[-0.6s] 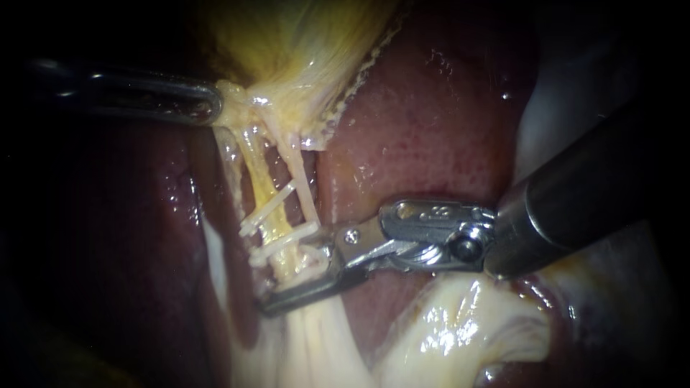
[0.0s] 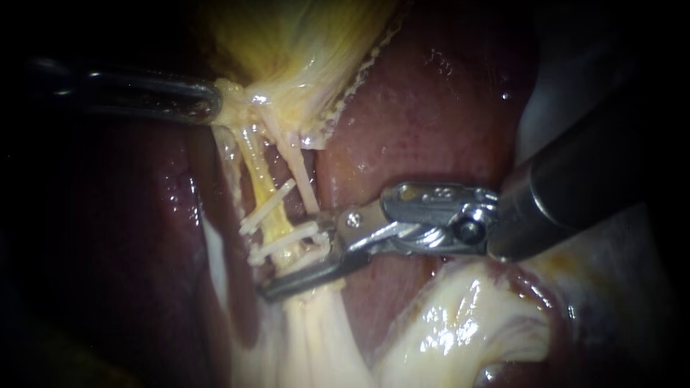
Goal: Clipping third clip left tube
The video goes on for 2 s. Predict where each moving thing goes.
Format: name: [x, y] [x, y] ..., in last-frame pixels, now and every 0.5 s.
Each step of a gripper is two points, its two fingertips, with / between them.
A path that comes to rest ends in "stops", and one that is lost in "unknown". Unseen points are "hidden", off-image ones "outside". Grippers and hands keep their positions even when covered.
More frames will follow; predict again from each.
white surgical clip: [296, 260] [278, 207] [267, 177] [259, 156] [256, 148]
right gripper: [262, 295]/[261, 265] [240, 245]/[244, 210] [221, 206]/[232, 177] [208, 178]/[222, 154] [207, 166]/[218, 146]

